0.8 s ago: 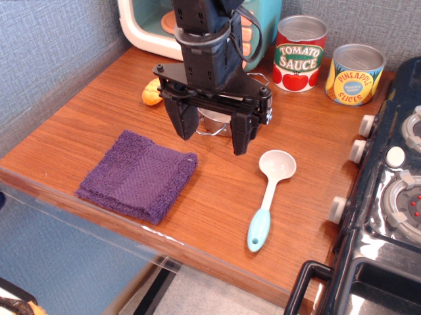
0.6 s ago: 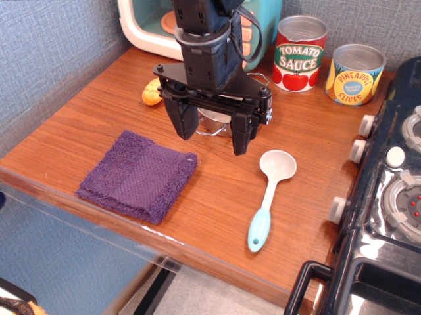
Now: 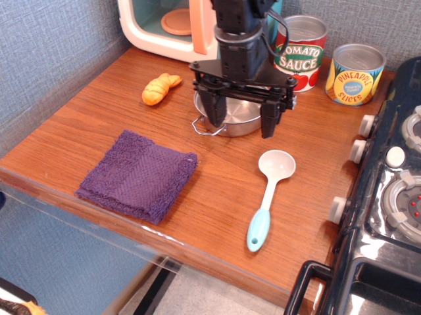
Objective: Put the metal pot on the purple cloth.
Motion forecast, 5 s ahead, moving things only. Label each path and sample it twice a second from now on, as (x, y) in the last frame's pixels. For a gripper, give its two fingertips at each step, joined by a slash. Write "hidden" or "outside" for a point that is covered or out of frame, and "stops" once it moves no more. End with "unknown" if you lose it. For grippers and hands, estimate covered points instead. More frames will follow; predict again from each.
metal pot: (232, 106) (232, 106) (233, 106) (232, 107) (220, 112) (206, 81) (178, 111) (151, 140) (135, 163) (135, 168) (137, 168)
black robot gripper: (218, 126)/(267, 137) (253, 105)/(297, 114) (253, 115)/(290, 123) (255, 120)/(274, 126) (251, 123)/(260, 127) (245, 87)/(254, 91) (216, 113)/(226, 117) (188, 138)/(199, 142) (170, 160)/(185, 163) (167, 160)/(202, 161) (165, 155)/(216, 152)

